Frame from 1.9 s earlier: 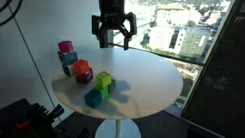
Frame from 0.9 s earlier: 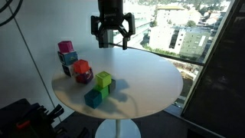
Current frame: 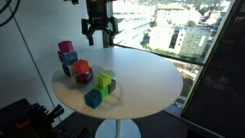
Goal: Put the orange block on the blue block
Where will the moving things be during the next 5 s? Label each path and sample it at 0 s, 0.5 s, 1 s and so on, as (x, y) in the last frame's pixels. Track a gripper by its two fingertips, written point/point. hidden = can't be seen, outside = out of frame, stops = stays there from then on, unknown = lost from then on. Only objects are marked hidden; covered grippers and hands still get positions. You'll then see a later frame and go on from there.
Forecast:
gripper: (110, 46)/(92, 46) (103, 47)/(87, 46) (99, 46)/(85, 44) (99, 47)/(85, 45) (99, 49)/(85, 46) (96, 53)/(83, 50) (91, 53)/(79, 51) (88, 56)/(77, 54) (89, 59)/(77, 57) (88, 63)/(77, 61) (87, 66)/(76, 64)

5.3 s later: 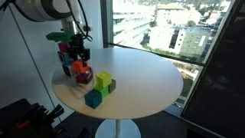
orange block: (81, 66) (81, 63) (81, 63) (80, 64) (80, 69) (82, 76) (82, 76) (82, 77) (83, 80) (88, 85) (94, 92)
gripper: (85, 67)/(78, 66) (85, 63)/(79, 62) (85, 64)/(79, 63) (85, 66)/(78, 64) (84, 71)/(78, 69) (86, 78)/(79, 75) (87, 80)/(80, 76) (87, 80)/(80, 76) (88, 82)/(81, 78) (93, 88)/(86, 83) (100, 95)/(93, 90)

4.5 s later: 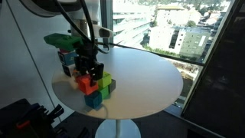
orange block: (88, 84) (94, 92) (99, 98) (102, 100) (103, 101) (102, 100) (100, 100) (99, 99) (99, 98) (99, 96) (98, 94)
gripper: (93, 87)/(86, 83) (100, 95)/(92, 90) (104, 101)/(97, 96) (108, 103)/(101, 98) (108, 104)/(101, 98) (106, 103)/(100, 97) (105, 103)/(99, 97) (104, 101)/(98, 96) (104, 101)/(98, 96) (104, 100)/(98, 95) (103, 96)/(97, 91)

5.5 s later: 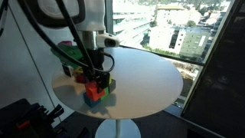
orange block: (95, 91) (91, 89) (90, 88) (90, 90) (92, 88) (93, 87) stops
gripper: (100, 94)/(93, 88) (96, 91)/(89, 87) (94, 91)/(87, 86) (94, 93)/(87, 88) (97, 91)/(90, 86) (98, 89)/(91, 85) (100, 89)/(93, 85) (101, 90)/(91, 84) (103, 88)/(91, 81) (102, 80)/(90, 73) (100, 73)/(86, 66)

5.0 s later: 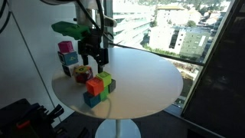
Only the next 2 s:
gripper: (100, 73)/(86, 66) (94, 66)/(80, 60) (85, 58)/(70, 52) (84, 48)/(69, 44) (83, 41)/(68, 39)

